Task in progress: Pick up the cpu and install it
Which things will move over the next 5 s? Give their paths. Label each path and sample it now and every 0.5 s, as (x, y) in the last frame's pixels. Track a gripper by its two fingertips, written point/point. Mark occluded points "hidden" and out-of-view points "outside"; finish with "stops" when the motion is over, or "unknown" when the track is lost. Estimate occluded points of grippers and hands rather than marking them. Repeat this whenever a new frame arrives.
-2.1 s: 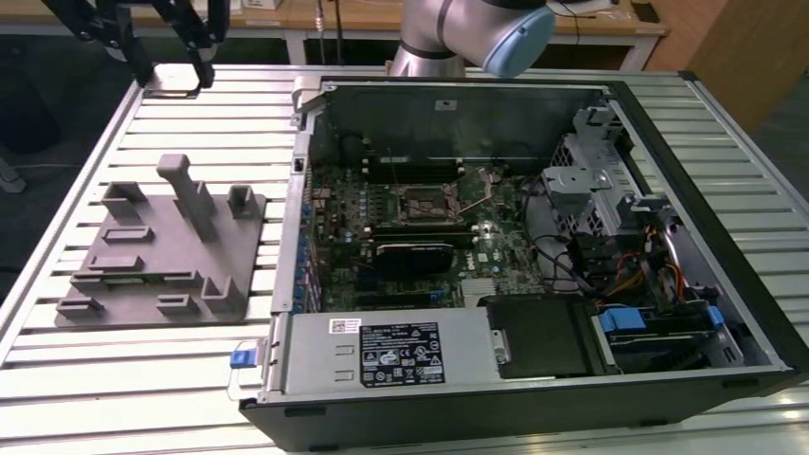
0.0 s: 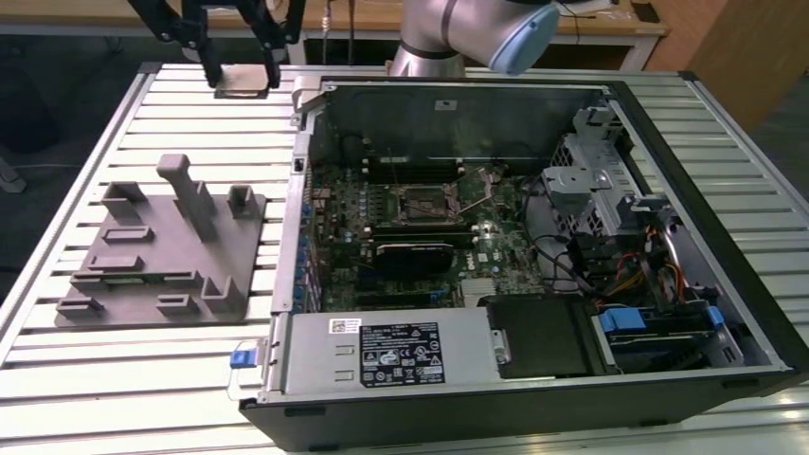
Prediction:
silver square CPU: (241, 81) (258, 81) (274, 81) (290, 81) (306, 81) (321, 80) (337, 80) (353, 80) (371, 80) (390, 81) (407, 81)
gripper: (278, 95)/(230, 94) (293, 95)/(245, 94) (308, 95)/(260, 94) (323, 95)/(275, 94) (338, 95)/(290, 94) (353, 95)/(305, 94) (367, 95)/(320, 94) (381, 95)/(335, 94) (397, 95)/(350, 95) (415, 95)/(369, 95) (430, 96)/(385, 95)

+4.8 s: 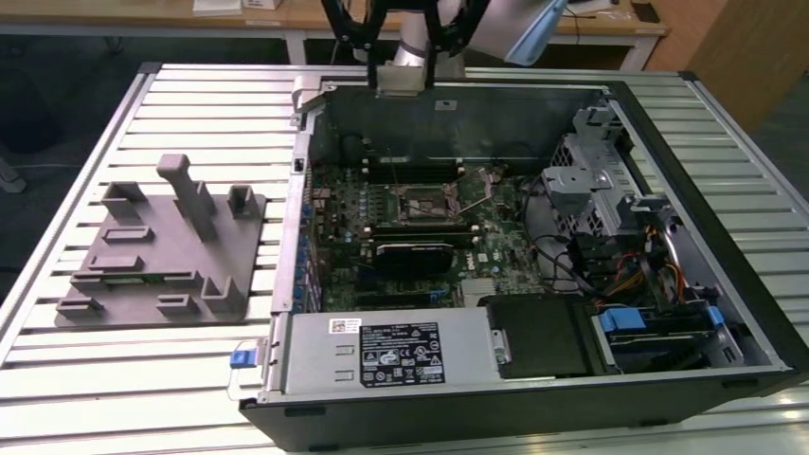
silver square CPU: (401, 81) (415, 82) (425, 88) (431, 95) (434, 103) (436, 110) (437, 117) (438, 124) (440, 130) (441, 135) (441, 141)
gripper: (425, 96)/(379, 95) (439, 96)/(393, 96) (447, 102)/(403, 102) (452, 110)/(408, 109) (454, 117)/(411, 116) (456, 124)/(413, 123) (456, 131)/(415, 130) (457, 137)/(416, 137) (458, 142)/(418, 142) (458, 146)/(418, 146) (458, 151)/(419, 151)

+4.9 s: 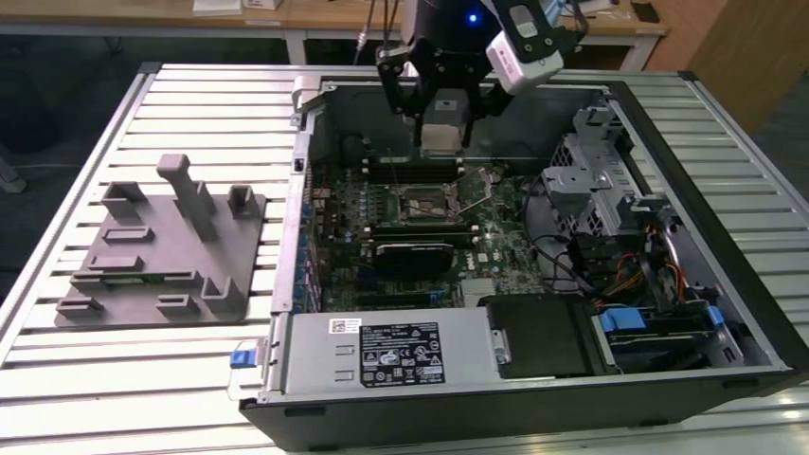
silver square CPU: (441, 140) (440, 144) (439, 147) (439, 149) (438, 150) (438, 151) (438, 152) (437, 153) stops

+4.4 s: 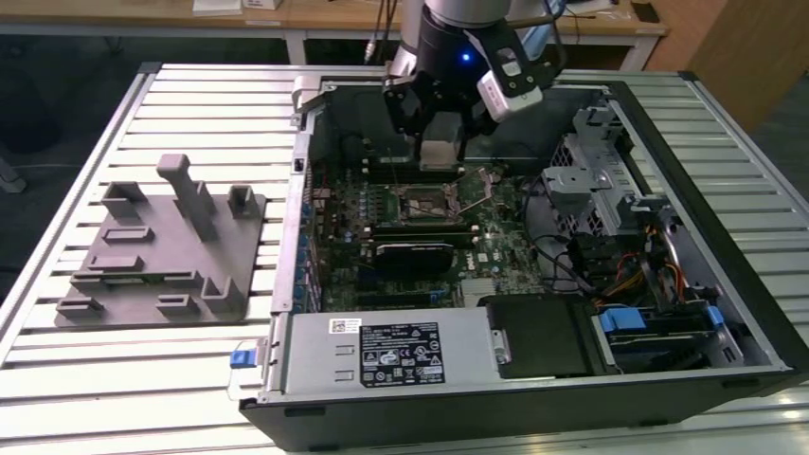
silver square CPU: (439, 155) (440, 158) (440, 161) (441, 164) (442, 166) (442, 170) (441, 173) (440, 176) stops
gripper: (453, 164)/(418, 163) (454, 164)/(420, 164) (455, 167)/(421, 167) (455, 170)/(422, 171) (455, 173)/(422, 175) (454, 177)/(422, 179) (454, 180)/(421, 182) stops

